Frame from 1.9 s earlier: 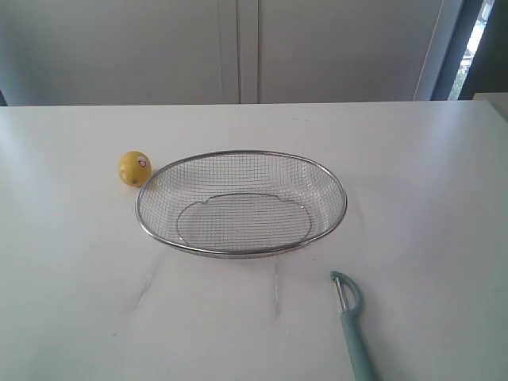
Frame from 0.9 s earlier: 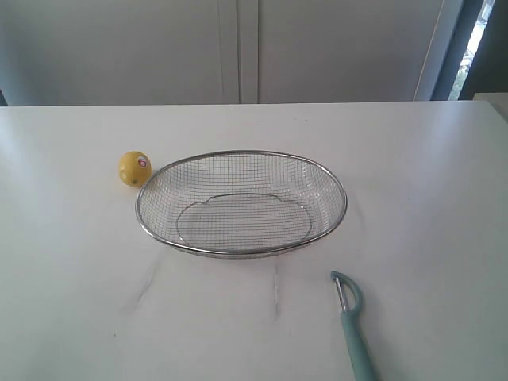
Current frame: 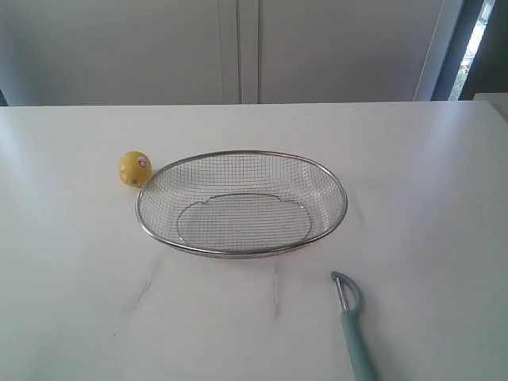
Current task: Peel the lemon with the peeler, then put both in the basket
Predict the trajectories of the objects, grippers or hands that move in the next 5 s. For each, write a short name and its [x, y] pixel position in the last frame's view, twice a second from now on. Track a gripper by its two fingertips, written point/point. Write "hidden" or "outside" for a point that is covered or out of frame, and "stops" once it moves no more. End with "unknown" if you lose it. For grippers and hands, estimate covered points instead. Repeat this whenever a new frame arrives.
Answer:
robot's right gripper: outside outside outside [463, 283]/[463, 283] [407, 325]/[407, 325] [364, 330]/[364, 330] [352, 323]/[352, 323] [336, 340]/[375, 328] [342, 348]/[374, 339] [341, 357]/[373, 350] [339, 359]/[370, 353]

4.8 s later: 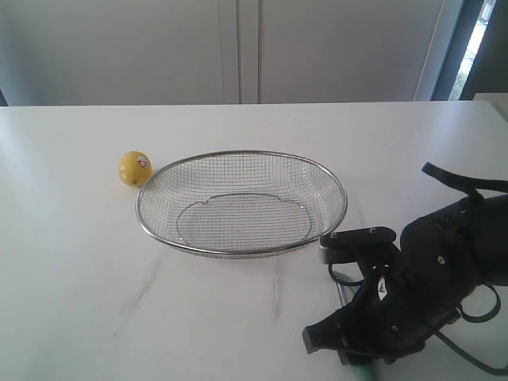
teal peeler: [353, 330] [352, 331] [358, 322] [415, 274] [442, 220] [414, 192] [375, 169] [356, 178] stops
robot's right gripper: [339, 359]/[371, 353] [343, 357]/[365, 353] [344, 352]/[366, 348] [394, 304]/[418, 296] [446, 255]/[472, 246] [396, 196]/[418, 185] [366, 191]/[385, 186] [346, 197]/[364, 193] stops

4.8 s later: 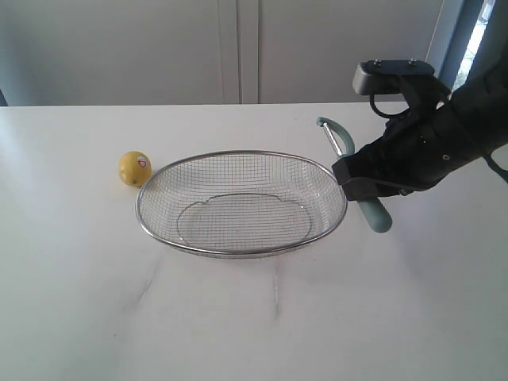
yellow lemon: [135, 169] [135, 169] [135, 169] [135, 169] [135, 169] [135, 169] [138, 169] [97, 145] [86, 119] [82, 135] [102, 147]
teal peeler: [356, 175] [356, 175] [356, 175] [355, 175] [355, 175] [355, 175] [355, 175] [355, 175] [355, 175] [312, 196] [253, 232]
robot's left gripper: outside outside [97, 122]/[101, 122] [112, 153]/[165, 140] [117, 165]/[170, 153] [119, 174]/[171, 162] [126, 177]/[164, 168] [89, 156]/[127, 151] [79, 114]/[113, 130] [85, 150]/[108, 200] [104, 109]/[127, 166]
robot's right gripper: [346, 195]/[364, 191] [346, 195]/[364, 191] [346, 194]/[364, 191] [346, 194]/[364, 191] [345, 194]/[363, 191] [345, 194]/[363, 191] [345, 194]/[363, 191] [345, 194]/[363, 191] [345, 194]/[362, 191] [315, 205]/[332, 205] [235, 268]/[252, 264]

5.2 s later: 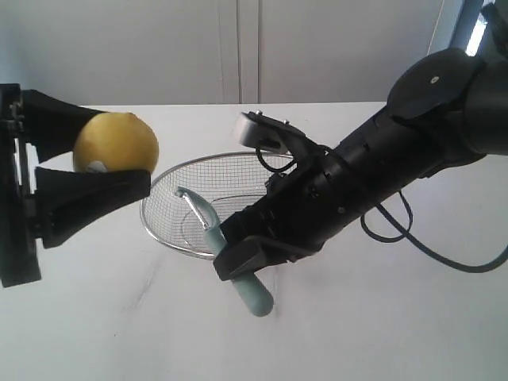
yellow lemon: [116, 151] [141, 173] [156, 183] [160, 184] [162, 182] [163, 180] stops
teal peeler: [225, 251] [216, 252] [216, 253] [213, 252] [221, 237] [229, 221] [249, 172] [287, 186] [236, 238] [219, 240] [224, 223]
robot's left gripper: [130, 128]/[150, 181] [147, 157]/[172, 195] [162, 171]/[185, 204] [165, 173]/[188, 203] [170, 172]/[193, 200] stops
robot's right gripper: [217, 272]/[234, 268] [206, 272]/[223, 270] [205, 274]/[223, 272] [199, 271]/[217, 271] [199, 267]/[218, 271] [201, 261]/[220, 265] [230, 192]/[248, 198] [288, 182]/[307, 186] [216, 264]/[234, 270] [198, 262]/[216, 268] [198, 257]/[216, 263]

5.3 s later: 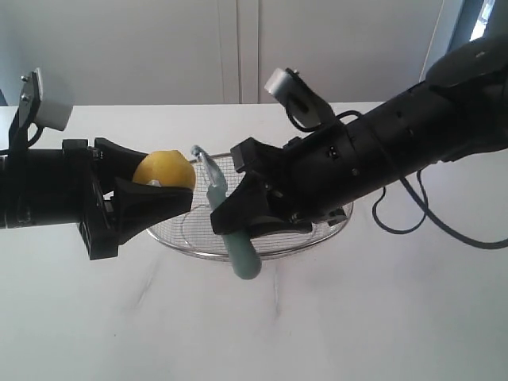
teal peeler: [226, 212] [291, 166] [307, 166] [249, 233] [219, 248] [216, 236] [221, 224] [222, 219] [223, 214] [228, 203] [253, 217]
robot's right gripper: [208, 232]/[226, 239] [237, 173]/[255, 178] [302, 197]/[322, 198] [236, 248]/[255, 249] [206, 265]/[226, 266] [204, 252]/[224, 253] [208, 242]/[229, 241] [212, 236]/[232, 235] [212, 240]/[232, 239] [213, 210]/[234, 209] [288, 166]/[310, 164]

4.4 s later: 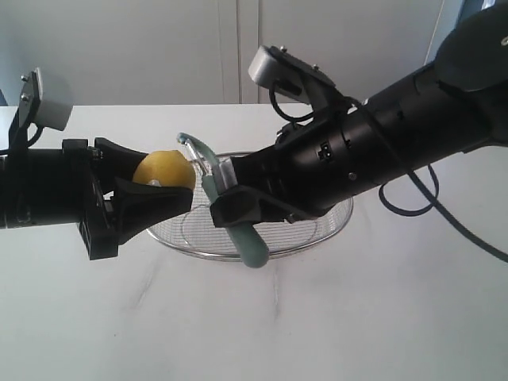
yellow lemon: [164, 179] [164, 179] [164, 179] [164, 179] [164, 179] [164, 179] [160, 180] [137, 184] [97, 186] stops
teal peeler: [223, 200] [248, 214] [273, 229] [255, 211] [237, 194] [272, 164] [304, 145] [296, 157] [275, 158] [279, 194] [283, 211]
robot's left gripper: [171, 170]/[193, 198] [171, 170]/[193, 198] [171, 170]/[193, 198] [171, 170]/[193, 198] [171, 170]/[193, 198] [171, 170]/[193, 198] [170, 170]/[193, 198] [132, 178]/[159, 204] [92, 182]/[124, 208] stops
robot's right gripper: [213, 216]/[233, 215] [269, 168]/[291, 165] [260, 242]/[280, 242] [221, 236]/[240, 238] [221, 212]/[241, 214] [247, 174]/[268, 172] [298, 167]/[319, 162] [290, 175]/[308, 168] [272, 174]/[288, 167] [277, 210]/[291, 202] [277, 227]/[292, 220]

